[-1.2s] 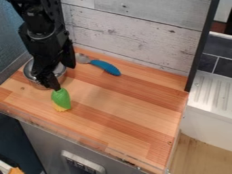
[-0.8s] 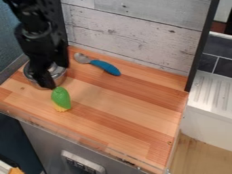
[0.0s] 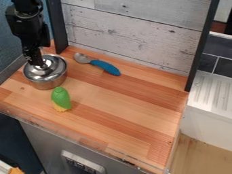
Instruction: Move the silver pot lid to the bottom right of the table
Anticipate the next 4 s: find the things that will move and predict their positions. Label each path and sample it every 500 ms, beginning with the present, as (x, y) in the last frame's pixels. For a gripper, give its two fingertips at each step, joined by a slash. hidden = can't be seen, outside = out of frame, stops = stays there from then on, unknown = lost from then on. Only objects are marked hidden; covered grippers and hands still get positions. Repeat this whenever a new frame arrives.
silver pot lid: (45, 68) (44, 67) (44, 66) (44, 64) (52, 60) (75, 64) (106, 94) (127, 121) (133, 132)
black robot gripper: (34, 65)/(42, 65) (36, 69)/(44, 67) (39, 71)/(46, 68) (41, 69)/(48, 66) (51, 67)/(58, 63) (76, 74)/(83, 70) (105, 105)/(113, 99) (125, 129)/(132, 123) (130, 138)/(137, 131)

